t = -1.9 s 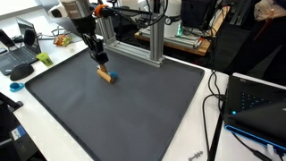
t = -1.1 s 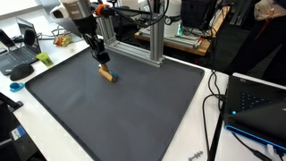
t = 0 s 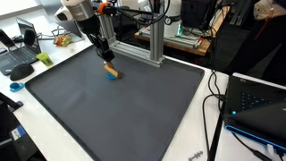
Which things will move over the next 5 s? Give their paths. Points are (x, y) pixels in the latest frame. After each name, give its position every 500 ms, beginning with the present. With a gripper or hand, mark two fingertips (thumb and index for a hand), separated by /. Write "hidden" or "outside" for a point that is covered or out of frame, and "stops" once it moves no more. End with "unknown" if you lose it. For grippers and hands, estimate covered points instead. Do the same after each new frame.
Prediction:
wooden roller: (112, 70) (115, 69) (114, 69) (113, 69) (112, 70) (101, 80) (98, 84) (103, 66) (109, 62) (111, 67) (114, 71)
gripper: (102, 52)/(107, 56) (104, 53)/(109, 56) (103, 53)/(109, 56) (103, 53)/(109, 57) (101, 54)/(107, 57) (91, 62)/(98, 65) (89, 63)/(97, 66) (93, 45)/(103, 45) (98, 44)/(108, 41) (105, 50)/(114, 47) (104, 56)/(113, 53)

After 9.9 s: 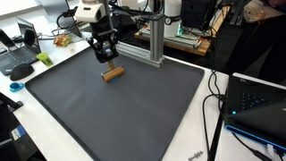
human hand: (269, 3)/(274, 7) (269, 3)/(273, 7) (267, 3)/(272, 7) (267, 3)/(271, 7) (266, 3)/(270, 7) (264, 3)/(269, 8) (263, 3)/(268, 8) (262, 4)/(268, 9) stops

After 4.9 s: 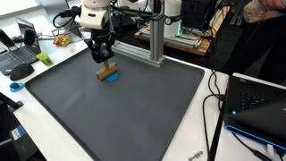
wooden roller: (107, 70) (106, 70) (105, 70) (104, 69) (101, 68) (100, 65) (100, 63) (100, 61) (103, 62) (107, 62) (106, 64)
gripper: (100, 57)/(108, 54) (99, 57)/(107, 54) (99, 57)/(106, 54) (98, 57)/(106, 54) (95, 57)/(102, 53) (90, 56)/(98, 52) (92, 53)/(101, 51) (88, 42)/(98, 42) (96, 38)/(104, 39) (99, 41)/(106, 43) (97, 47)/(103, 50)

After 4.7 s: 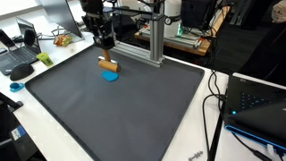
wooden roller: (108, 63) (105, 66) (101, 69) (100, 71) (102, 72) (104, 72) stops
gripper: (99, 42)/(106, 44) (94, 51)/(100, 54) (93, 52)/(99, 56) (90, 49)/(96, 52) (95, 46)/(100, 50) (96, 50)/(102, 53) (97, 53)/(102, 56) stops

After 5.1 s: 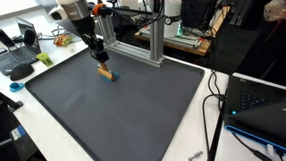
wooden roller: (105, 72) (106, 72) (106, 71) (110, 69) (115, 66) (116, 59) (113, 51) (113, 44) (121, 40) (129, 36) (135, 34)
gripper: (96, 53)/(101, 57) (96, 53)/(101, 57) (96, 53)/(102, 56) (97, 53)/(103, 56) (105, 50)/(111, 53) (103, 48)/(109, 51) (98, 32)/(105, 35) (104, 19)/(110, 21) (118, 14)/(124, 16) (129, 13)/(135, 15) (131, 10)/(138, 12)

